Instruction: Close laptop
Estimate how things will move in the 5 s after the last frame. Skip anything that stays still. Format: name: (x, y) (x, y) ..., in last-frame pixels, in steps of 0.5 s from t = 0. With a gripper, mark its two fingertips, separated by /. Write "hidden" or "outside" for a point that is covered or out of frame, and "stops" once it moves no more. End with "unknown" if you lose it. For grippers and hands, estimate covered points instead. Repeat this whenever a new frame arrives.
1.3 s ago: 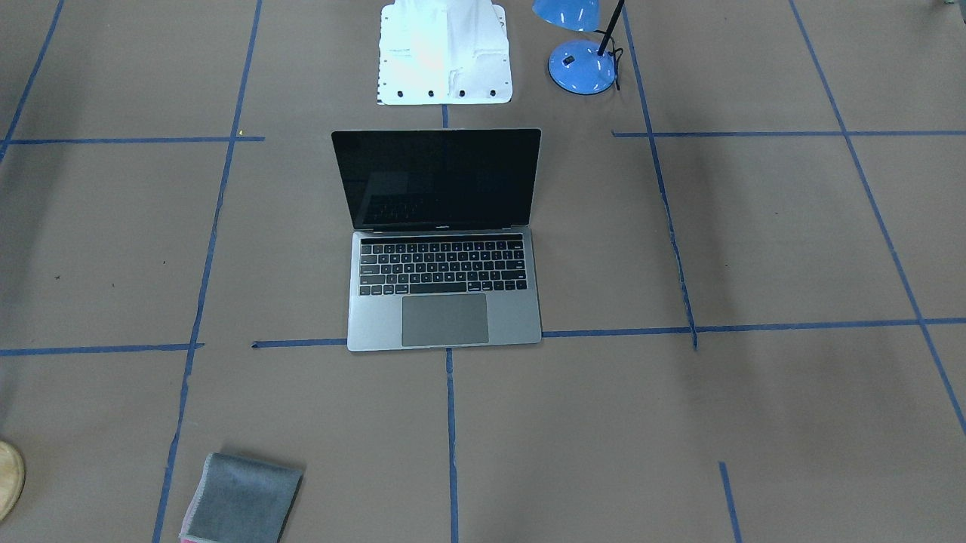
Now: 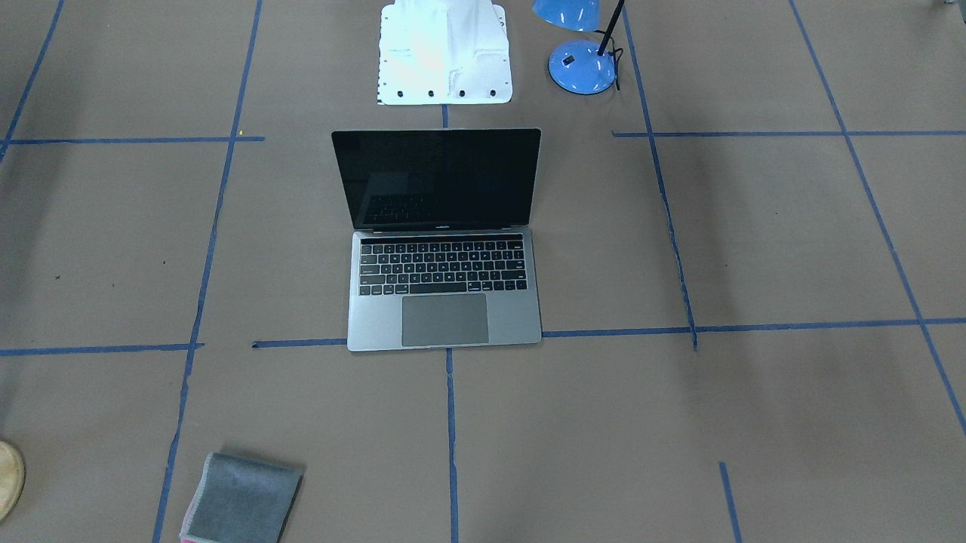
robot's left gripper: outside outside outside outside (876, 152)/(815, 150) (719, 121)/(666, 117) (598, 85)/(594, 84) (525, 71)/(525, 71) (496, 82)/(495, 82) (483, 102)/(483, 102) (475, 122)/(474, 122)
robot's right gripper: outside outside outside outside outside (31, 203)/(1, 210) (222, 137)/(222, 137) (322, 102)/(322, 102) (376, 110)/(376, 110) (381, 131)/(381, 131) (372, 155)/(372, 155)

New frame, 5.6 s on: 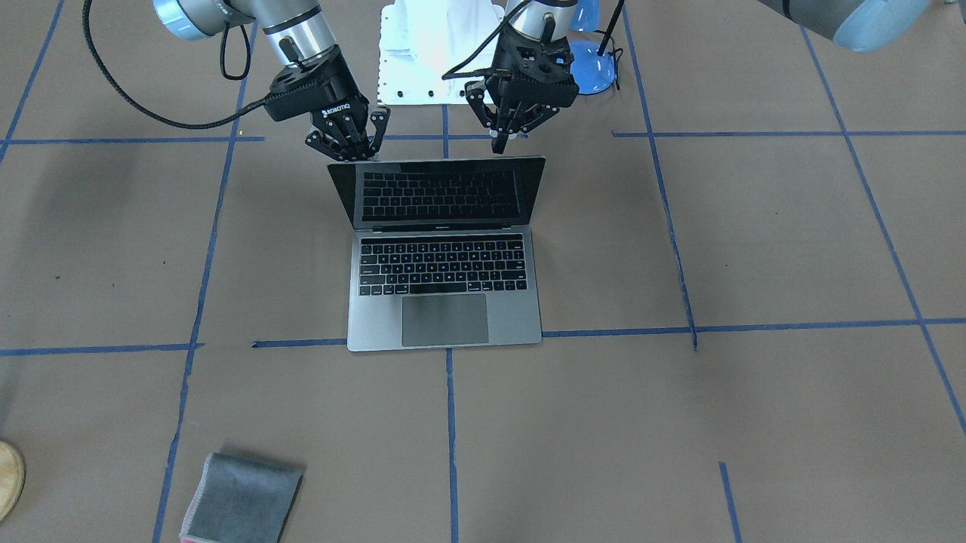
silver laptop: (441, 253) (442, 271) (444, 288) stops
robot's left gripper: (494, 154)/(493, 154) (494, 199)/(493, 199) (502, 227)/(502, 227) (498, 265)/(497, 265) (498, 284)/(497, 284) (503, 311)/(503, 311) (506, 319)/(506, 319) (505, 321)/(505, 321) (566, 315)/(525, 319) (702, 285)/(642, 287) (895, 253)/(830, 250)
robot's right gripper: (379, 184)/(379, 184) (360, 203)/(360, 203) (368, 232)/(368, 232) (364, 262)/(364, 262) (380, 292)/(380, 292) (370, 299)/(370, 299) (367, 295)/(345, 297) (371, 287)/(316, 293) (277, 279)/(218, 284) (135, 217)/(61, 225) outside

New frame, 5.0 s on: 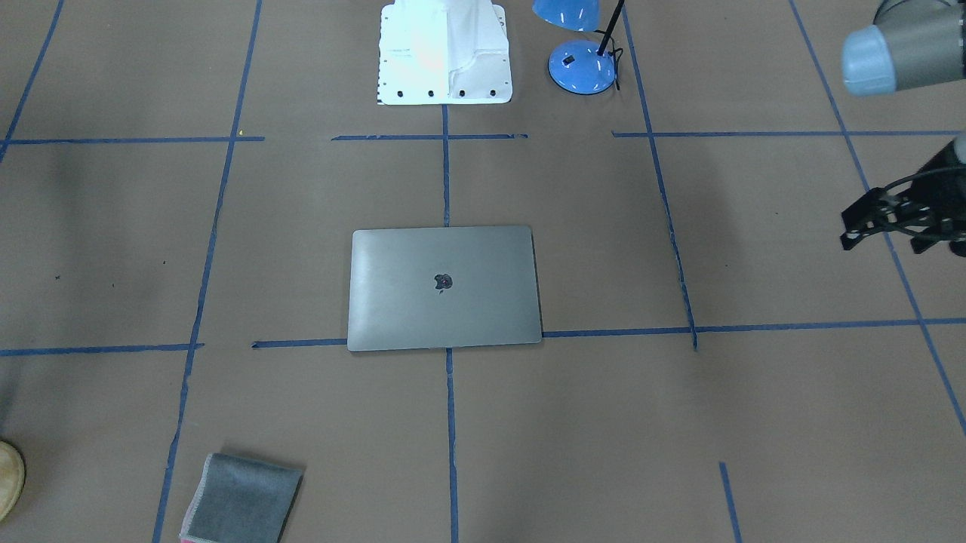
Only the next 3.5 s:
robot's left gripper: (913, 250)/(847, 247) outside outside stops

